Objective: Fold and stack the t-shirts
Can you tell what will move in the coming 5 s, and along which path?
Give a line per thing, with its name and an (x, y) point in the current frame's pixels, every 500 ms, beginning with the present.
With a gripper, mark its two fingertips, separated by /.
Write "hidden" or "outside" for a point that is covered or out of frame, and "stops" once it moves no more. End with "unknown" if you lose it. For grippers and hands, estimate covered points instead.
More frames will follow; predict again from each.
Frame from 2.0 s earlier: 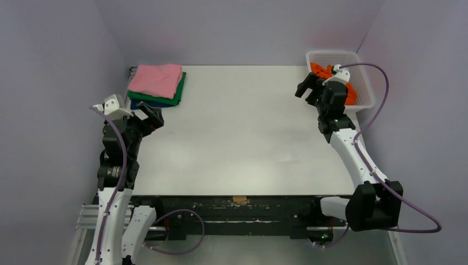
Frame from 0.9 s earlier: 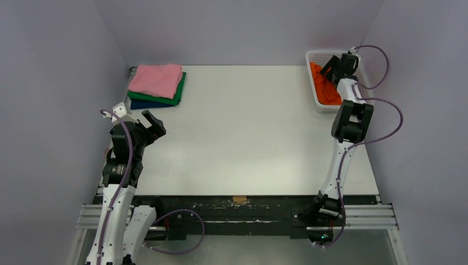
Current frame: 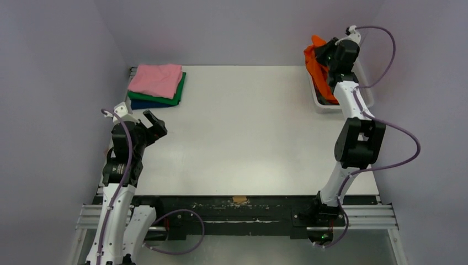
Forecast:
orange t-shirt: (322, 69) (257, 64) (241, 140) (241, 140) (241, 140) (241, 141) (234, 145) (234, 145) (222, 116) (220, 100) (229, 115)
robot's left gripper: (143, 133)/(162, 122) (145, 135)/(163, 124) (166, 148)/(182, 137) (220, 163)/(236, 163) (236, 168)/(249, 171) (216, 159)/(216, 159) (190, 152)/(190, 152) (193, 149)/(193, 149) (167, 111)/(167, 111) (122, 99)/(122, 99) (128, 70)/(128, 70)
robot's right gripper: (318, 48)/(318, 48) (268, 27)/(268, 27) (267, 101)/(283, 104) (267, 103)/(284, 106) (269, 103)/(286, 107) (263, 103)/(279, 104) (251, 102)/(266, 101) (259, 108)/(263, 108) (271, 71)/(271, 71) (299, 61)/(299, 61) (314, 38)/(314, 38)

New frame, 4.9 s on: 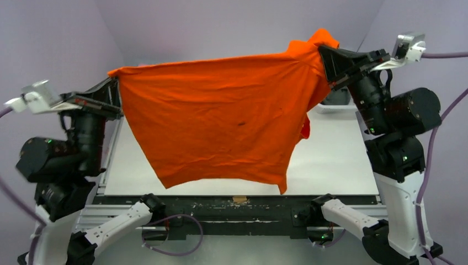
orange t-shirt: (227, 113) (247, 130) (251, 135) (252, 135) (252, 135) (252, 135) (251, 134) (246, 132) (244, 131) (243, 130) (239, 120)
robot's left gripper: (117, 76)/(117, 76) (182, 79)/(182, 79) (180, 90)/(200, 84) (189, 163)/(208, 159) (186, 176)/(197, 171) (194, 171)/(194, 171) (183, 155)/(183, 155) (174, 147)/(174, 147) (174, 146)/(174, 146) (173, 148)/(173, 148) (173, 139)/(173, 139)
robot's right gripper: (318, 43)/(318, 43) (274, 71)/(274, 71) (266, 75)/(286, 78) (272, 109)/(290, 114) (271, 112)/(288, 118) (270, 112)/(287, 118) (271, 115)/(288, 120) (279, 144)/(296, 150) (287, 179)/(299, 184) (288, 183)/(290, 183) (284, 142)/(284, 142)

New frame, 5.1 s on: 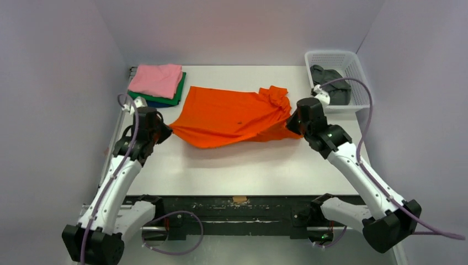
orange t-shirt: (237, 116) (235, 110) (255, 130) (249, 146) (245, 141) (244, 137) (244, 141) stops
robot's left gripper: (169, 128)/(169, 128) (141, 103)/(141, 103) (126, 109)/(126, 109) (150, 97)/(150, 97) (179, 92)/(179, 92) (184, 85)/(184, 85) (180, 97)/(180, 97) (175, 114)/(177, 113) (173, 109)/(191, 100) (186, 119)/(201, 110) (185, 116)/(200, 106)
robot's right gripper: (288, 119)/(288, 119) (330, 69)/(330, 69) (384, 57)/(384, 57) (341, 59)/(341, 59) (301, 81)/(301, 81) (286, 82)/(286, 82) (292, 98)/(292, 98) (296, 133)/(305, 136) (280, 109)/(297, 115) (279, 109)/(294, 116) (283, 104)/(296, 113)

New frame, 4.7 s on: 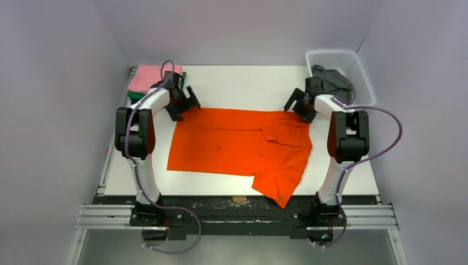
robot's left gripper: (185, 119)/(200, 109) (186, 114)/(201, 104) (182, 110)/(198, 100) (174, 140)/(193, 130) (168, 174)/(185, 163) (176, 174)/(181, 170) (177, 168)/(179, 166) (180, 163)/(180, 163) stops
robot's right gripper: (285, 111)/(299, 120) (282, 97)/(295, 106) (283, 96)/(297, 104) (283, 94)/(299, 100) (282, 107)/(300, 113) (283, 106)/(301, 113) (285, 106)/(303, 113) (282, 118)/(300, 123) (282, 179)/(296, 180) (283, 185)/(287, 186) (286, 166)/(286, 166)

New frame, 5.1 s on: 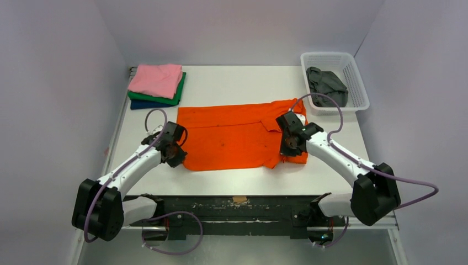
orange t-shirt: (244, 135) (244, 129) (244, 127) (244, 125) (244, 125) (244, 125) (243, 122) (238, 120) (238, 125) stops
robot's left gripper: (182, 162)/(182, 162) (181, 149)/(181, 149) (182, 137)/(182, 137) (180, 134)/(182, 133) (174, 129)/(190, 117) (191, 123)/(207, 113) (193, 123)/(209, 114) (199, 139)/(216, 131) (236, 161)/(254, 153) (253, 162)/(270, 154) (226, 167)/(246, 165)
robot's right gripper: (285, 154)/(285, 154) (282, 125)/(282, 125) (286, 121)/(286, 121) (286, 113)/(287, 113) (279, 105)/(293, 108) (269, 113)/(283, 118) (269, 107)/(282, 112) (265, 104)/(277, 108) (244, 85)/(255, 87) (223, 88)/(234, 89) (249, 85)/(264, 86)

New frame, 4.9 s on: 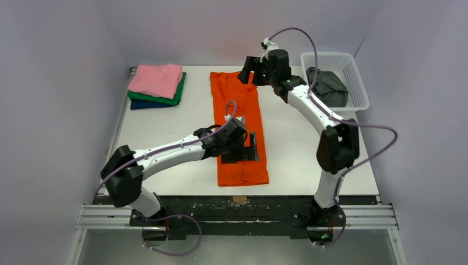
orange t-shirt: (239, 127) (239, 127) (239, 127) (239, 127) (238, 123) (237, 114) (237, 109) stops
robot's left gripper: (237, 162)/(257, 159) (209, 179)/(225, 178) (221, 182)/(221, 182) (221, 183)/(221, 183) (223, 177)/(223, 177) (223, 134)/(223, 134) (218, 118)/(218, 118) (213, 111)/(219, 109) (202, 126)/(219, 118) (203, 149)/(221, 141) (209, 141)/(221, 136)
robot's right gripper: (238, 77)/(253, 77) (264, 135)/(278, 139) (265, 164)/(276, 166) (263, 182)/(268, 182) (261, 167)/(261, 167) (253, 130)/(253, 130) (256, 113)/(256, 113) (251, 102)/(255, 103) (254, 106)/(266, 109) (233, 107)/(244, 109) (245, 101)/(257, 105)

